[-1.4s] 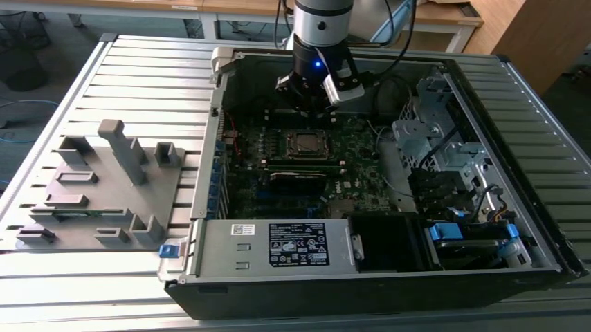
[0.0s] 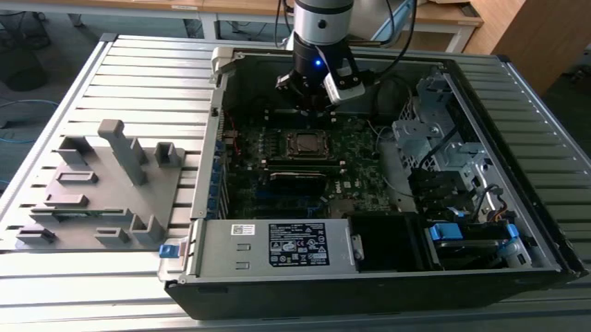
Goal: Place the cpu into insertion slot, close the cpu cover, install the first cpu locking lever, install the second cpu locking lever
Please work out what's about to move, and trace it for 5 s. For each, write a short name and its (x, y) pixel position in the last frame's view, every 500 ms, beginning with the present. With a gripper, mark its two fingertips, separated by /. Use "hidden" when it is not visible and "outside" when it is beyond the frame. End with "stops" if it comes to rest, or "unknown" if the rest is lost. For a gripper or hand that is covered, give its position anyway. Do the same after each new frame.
gripper: (313, 126)/(313, 126) (313, 127)/(313, 127) (313, 129)/(313, 129) (313, 130)/(313, 130) (313, 131)/(313, 131) (313, 132)/(313, 132) (313, 133)/(313, 133) (313, 136)/(313, 136) (312, 139)/(312, 139) stops

